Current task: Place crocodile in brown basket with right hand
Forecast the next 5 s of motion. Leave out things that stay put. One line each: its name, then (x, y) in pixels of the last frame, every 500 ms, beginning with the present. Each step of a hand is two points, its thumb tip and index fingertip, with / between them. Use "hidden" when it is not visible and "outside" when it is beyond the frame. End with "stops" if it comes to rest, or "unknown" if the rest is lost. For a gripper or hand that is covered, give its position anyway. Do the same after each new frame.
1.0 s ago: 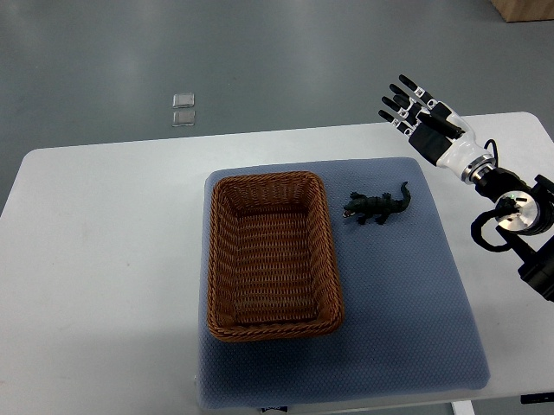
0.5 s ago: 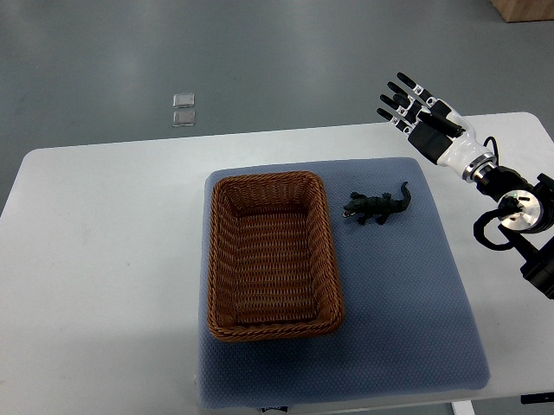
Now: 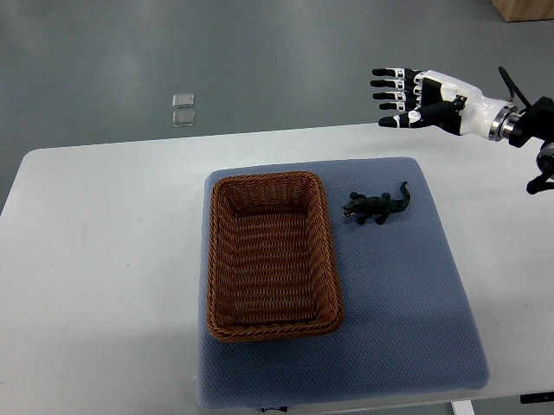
dark toy crocodile: (377, 205) (377, 205) (377, 205) (377, 205) (377, 205) (380, 208) (371, 185) (363, 162) (353, 139) (276, 199) (264, 226)
black and white robot hand: (380, 123)/(373, 72) (392, 165)/(362, 120) (383, 195)/(347, 158) (387, 215)/(353, 179) (383, 226)/(355, 191) (388, 220)/(360, 203) (380, 195)/(353, 179) (373, 171)/(346, 154) (365, 147)/(338, 130) (289, 206)/(259, 190) (276, 235)/(246, 217)

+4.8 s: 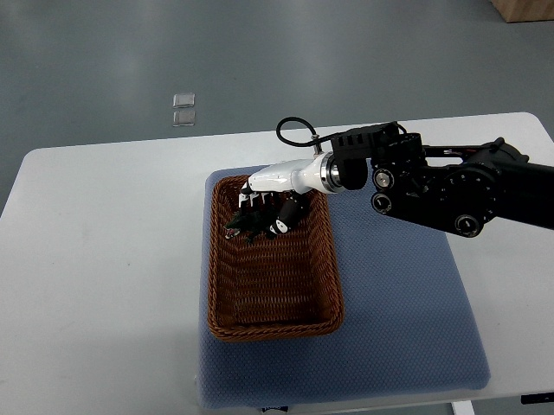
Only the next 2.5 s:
dark toy crocodile: (261, 222) (268, 233) (276, 239) stops
black and white robot hand: (274, 230)/(243, 213) (280, 242)/(250, 224) (295, 217)/(255, 180) (327, 72)/(324, 16) (454, 88)/(439, 52) (448, 106)/(432, 70)

